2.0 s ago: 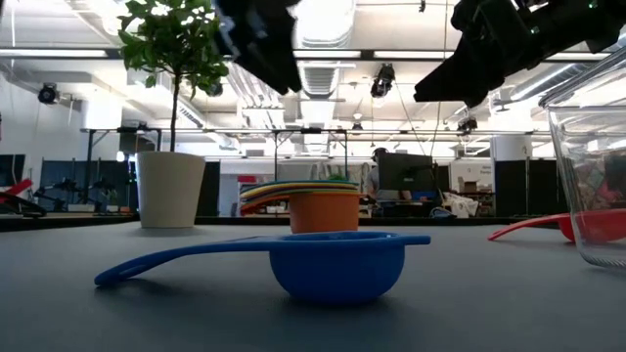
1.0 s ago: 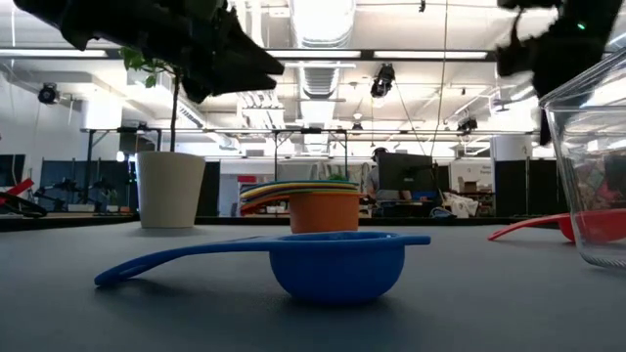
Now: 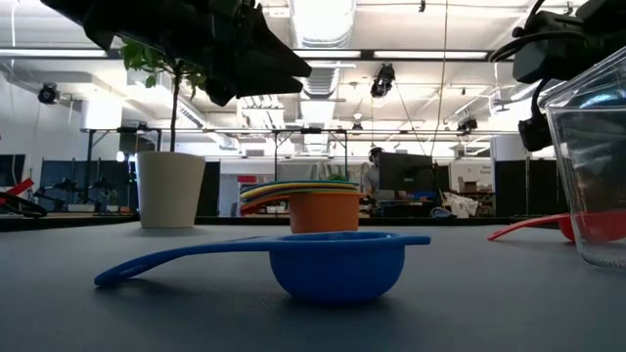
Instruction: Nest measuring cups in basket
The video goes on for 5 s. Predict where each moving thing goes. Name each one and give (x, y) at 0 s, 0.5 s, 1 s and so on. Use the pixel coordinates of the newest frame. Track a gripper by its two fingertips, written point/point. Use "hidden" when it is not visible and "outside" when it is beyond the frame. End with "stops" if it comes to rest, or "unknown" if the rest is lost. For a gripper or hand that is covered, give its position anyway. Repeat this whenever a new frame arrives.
red measuring cup: (586, 226) (491, 163) (391, 118) (331, 160) (321, 175) (320, 184) (320, 189) stops
robot's left gripper: (304, 88)/(311, 73) (294, 101)/(300, 88) (270, 112)/(277, 96) (235, 74)/(238, 50) (206, 73)/(207, 45) (209, 72)/(212, 42) (266, 18)/outside (294, 70)/(297, 21) (251, 194)/(229, 203) (254, 218)/(219, 219) (270, 281)/(246, 311)
robot's right gripper: (589, 200)/(590, 200) (516, 148)/(517, 148) (406, 119)/(406, 119) (348, 161)/(348, 161) (347, 161)/(347, 162) (360, 145)/(360, 151) (433, 38)/(419, 55) (493, 2)/(472, 24) (493, 12)/(472, 31) (499, 34)/(480, 51) (526, 20)/(502, 42)

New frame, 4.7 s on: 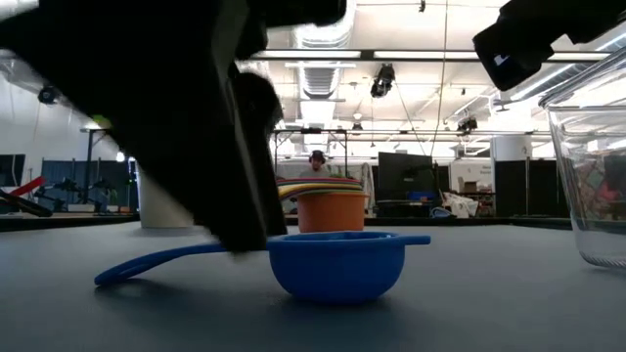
blue measuring cup: (305, 262) (309, 260) (319, 205) (329, 161) (327, 160) (320, 183) stops
robot's left gripper: (280, 232)/(258, 235) (271, 280)/(256, 300) (283, 226)/(282, 231) (315, 141)/(328, 138) (303, 166)/(316, 165) (293, 169)/(323, 166) (287, 162)/(314, 163) (287, 163)/(316, 165) (286, 180)/(317, 184) (283, 194)/(311, 204) (285, 214)/(298, 224)
robot's right gripper: (503, 32)/(483, 50) (536, 13)/(510, 36) (537, 15)/(511, 37) (535, 17)/(510, 39) (539, 31)/(514, 51) stops

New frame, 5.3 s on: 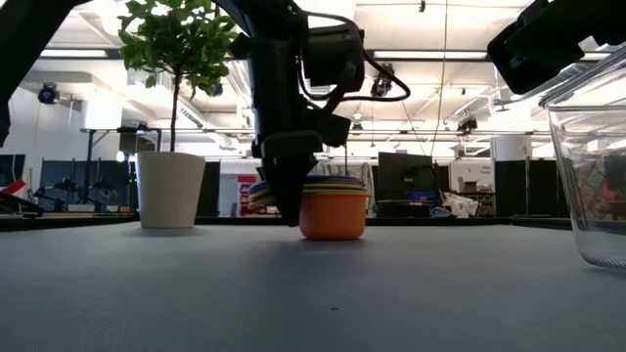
blue measuring cup: (322, 183) (329, 178) (343, 169) (342, 173) (342, 177) (347, 178) (349, 178) (350, 178) (356, 168) (410, 58) hidden
red measuring cup: (322, 189) (329, 184) (343, 176) (342, 181) (342, 184) (347, 185) (349, 185) (350, 185) (356, 175) (411, 66) hidden
nested measuring cups with orange outer cup: (325, 209) (332, 205) (347, 199) (349, 207) (350, 209) (354, 209) (357, 208) (358, 208) (365, 197) (423, 88) hidden
robot's left gripper: (287, 218)/(293, 225) (279, 218)/(284, 220) (296, 203)/(299, 204) (289, 207)/(294, 202) (290, 208)/(304, 201) (297, 206)/(305, 203) (298, 207)/(309, 203) (302, 206)/(310, 204) (303, 202)/(311, 200) (351, 108)/(360, 92) (406, 8)/outside
robot's right gripper: (540, 36)/(514, 55) (540, 36)/(514, 55) (540, 37)/(515, 56) (540, 37)/(515, 56) (541, 39)/(515, 57) (542, 26)/(516, 46) (544, 16)/(518, 37) (544, 17)/(518, 38) (553, 3)/(525, 26) outside outside/(518, 1)

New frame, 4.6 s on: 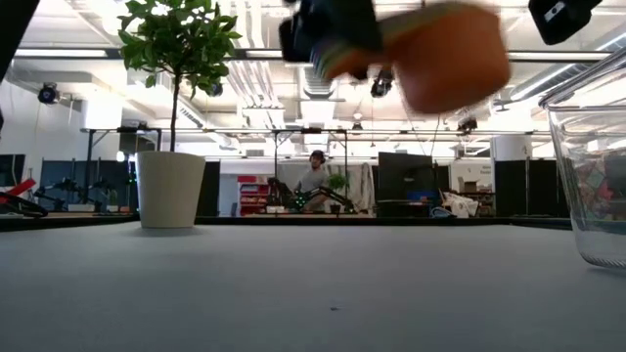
blue measuring cup: (423, 31) hidden hidden hidden (469, 22) (423, 39) (314, 134) (295, 150) (285, 187) stops
red measuring cup: (424, 40) hidden hidden hidden (471, 31) (425, 48) (315, 141) (296, 156) (288, 192) stops
nested measuring cups with orange outer cup: (437, 62) hidden hidden (597, 2) (511, 47) (438, 72) (325, 161) (305, 175) (303, 208) stops
robot's left gripper: (362, 81)/(372, 61) outside outside outside (408, 60)/(419, 42) (371, 68)/(379, 56) (263, 173)/(276, 163) (268, 172)/(284, 160) (259, 176)/(294, 153) (296, 142)/(313, 129) (295, 140)/(295, 140)
robot's right gripper: outside outside/(520, 2) outside outside outside/(533, 5) outside/(541, 11) outside/(534, 14) outside/(529, 15) outside/(529, 15) outside/(493, 12) (487, 9)/(480, 19)

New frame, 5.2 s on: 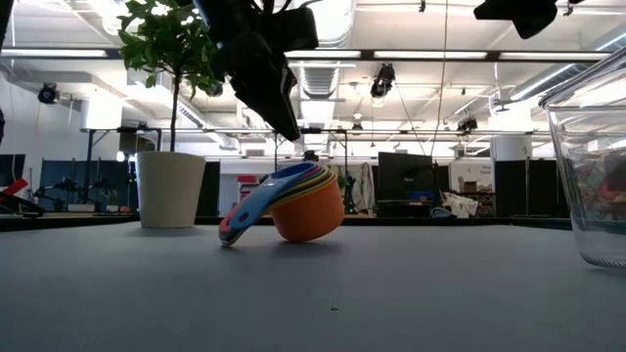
blue measuring cup: (284, 187) (296, 184) (307, 179) (320, 168) (338, 164) (340, 173) (342, 182) (344, 182) (350, 182) (342, 182) (312, 185)
red measuring cup: (287, 192) (297, 189) (307, 186) (320, 176) (334, 173) (333, 180) (333, 188) (333, 188) (333, 188) (329, 188) (313, 190)
nested measuring cups with orange outer cup: (300, 207) (306, 209) (313, 209) (324, 203) (333, 201) (333, 207) (333, 212) (333, 212) (333, 212) (331, 212) (322, 210)
robot's left gripper: (297, 139)/(295, 139) (319, 163)/(310, 175) (330, 188)/(327, 193) (322, 203)/(329, 204) (320, 191)/(329, 191) (310, 116)/(322, 113) (268, 111)/(276, 101) (242, 133)/(246, 122) (230, 135)/(229, 124) (198, 171)/(194, 161) (211, 165)/(206, 156)
robot's right gripper: (488, 7)/(480, 17) (488, 6)/(480, 17) (488, 7)/(481, 17) (491, 6)/(483, 17) (494, 4)/(485, 16) (466, 16)/(459, 38) (376, 72)/(392, 102) (337, 153)/(371, 171) (337, 133)/(377, 151) (338, 175)/(383, 188) (295, 182)/(348, 199)

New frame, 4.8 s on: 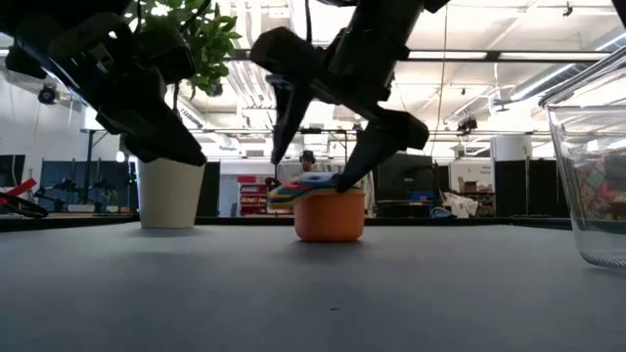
blue measuring cup: (322, 182) (298, 190) (298, 189) (309, 186) (320, 184) (322, 184) (323, 184) (350, 184) (355, 184) (359, 184) (364, 184)
red measuring cup: (320, 188) (303, 194) (303, 193) (312, 191) (321, 190) (323, 190) (324, 190) (349, 190) (354, 190) (358, 190) (363, 190)
nested measuring cups with orange outer cup: (325, 211) (318, 207) (319, 206) (324, 208) (330, 209) (331, 209) (331, 209) (344, 211) (349, 211) (353, 210) (357, 209)
robot's left gripper: (204, 164)/(199, 154) (218, 185)/(214, 179) (231, 177)/(228, 172) (232, 175)/(230, 170) (231, 176)/(229, 171) (236, 189)/(234, 186) (279, 221)/(280, 221) (333, 212)/(334, 210) (360, 205)/(361, 203) (263, 129)/(262, 124) (238, 121)/(236, 116)
robot's right gripper: (307, 173)/(358, 190) (289, 167)/(342, 183) (322, 118)/(364, 126) (334, 162)/(341, 163) (356, 169)/(356, 169) (353, 109)/(354, 109) (396, 118)/(396, 119) (410, 124)/(412, 125) (400, 122)/(424, 133) (393, 172)/(422, 175) (377, 191)/(405, 192)

